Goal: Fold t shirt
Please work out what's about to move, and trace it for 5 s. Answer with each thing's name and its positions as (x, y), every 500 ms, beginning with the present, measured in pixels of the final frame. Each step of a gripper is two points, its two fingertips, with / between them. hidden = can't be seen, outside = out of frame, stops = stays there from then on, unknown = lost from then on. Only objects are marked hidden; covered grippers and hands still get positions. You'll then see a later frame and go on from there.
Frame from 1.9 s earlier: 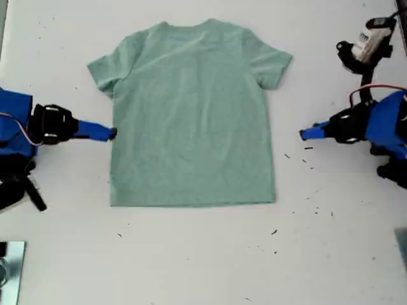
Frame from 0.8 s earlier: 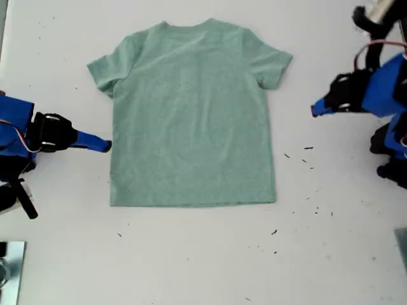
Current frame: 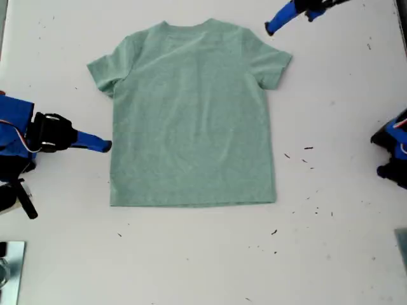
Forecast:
green t-shirt: (191, 112) (192, 112) (203, 105) (216, 105) (213, 107) (209, 110) stops
robot's left gripper: (109, 149)/(109, 149) (109, 149)/(109, 149) (109, 150)/(109, 150) (109, 150)/(109, 150) (109, 151)/(109, 151) (109, 151)/(109, 151) (109, 151)/(110, 151) (108, 139)/(108, 139) (105, 73)/(105, 73) (119, 27)/(140, 29) (128, 43)/(150, 46)
robot's right gripper: (309, 12)/(276, 23) (301, 42)/(270, 53) (292, 56)/(287, 58) (299, 48)/(298, 49) (255, 44)/(254, 45) (225, 70)/(211, 73) (293, 72)/(287, 73) (323, 129)/(321, 129) (320, 127)/(318, 127) stops

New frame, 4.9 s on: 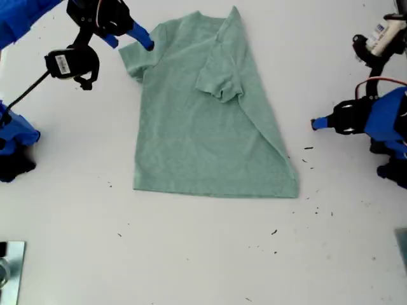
green t-shirt: (209, 111) (209, 111) (202, 107) (198, 106) (200, 109) (200, 109) (200, 109) (200, 109) (204, 109) (210, 110) (209, 110)
robot's left gripper: (127, 41)/(150, 45) (124, 50)/(141, 51) (129, 8)/(130, 8) (200, 49)/(200, 49) (179, 23)/(197, 24) (117, 80)/(118, 80) (114, 126)/(114, 126) stops
robot's right gripper: (318, 125)/(316, 125) (317, 126)/(316, 126) (318, 126)/(316, 126) (318, 126)/(316, 126) (317, 126)/(316, 126) (317, 126)/(316, 126) (320, 134)/(318, 134) (294, 139)/(265, 151) (287, 148)/(265, 157) (285, 147)/(284, 147) (259, 141)/(259, 141)

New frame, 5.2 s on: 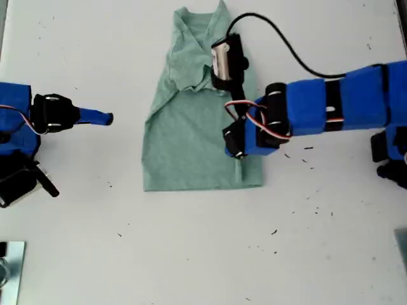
green t-shirt: (203, 109) (203, 109) (203, 109) (203, 109) (203, 109) (203, 109) (203, 109) (193, 113) (198, 112) stops
robot's left gripper: (113, 124)/(113, 124) (113, 124)/(113, 124) (113, 124)/(113, 124) (110, 136)/(110, 136) (111, 171)/(111, 171) (130, 168)/(149, 173) (136, 168)/(157, 172) (140, 170)/(140, 170) (164, 161)/(164, 161) (196, 176)/(209, 182) (163, 148)/(176, 152)
robot's right gripper: (232, 147)/(229, 148) (243, 143)/(223, 151) (314, 138)/(311, 139) stops

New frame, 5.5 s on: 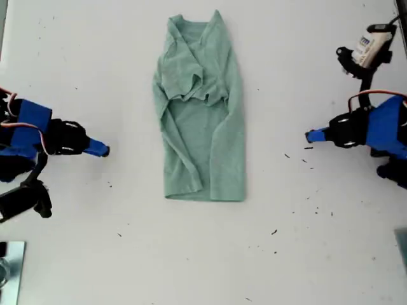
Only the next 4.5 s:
green t-shirt: (201, 112) (201, 112) (201, 112) (201, 112) (201, 112) (198, 112) (191, 111) (183, 109) (185, 106) (195, 102)
robot's left gripper: (109, 152)/(109, 152) (108, 150)/(108, 150) (157, 169)/(173, 175) (164, 178)/(187, 188) (168, 179)/(177, 182) (175, 204)/(175, 204) (173, 229)/(174, 230) (178, 125)/(192, 130) (105, 82)/(117, 78) (108, 126)/(112, 123)
robot's right gripper: (312, 136)/(311, 137) (314, 141)/(312, 141) (259, 146)/(245, 151) (255, 161)/(227, 171) (244, 177)/(225, 183) (240, 189)/(239, 190) (226, 186)/(225, 187) (196, 98)/(176, 104) (257, 59)/(246, 54) (294, 104)/(285, 103)

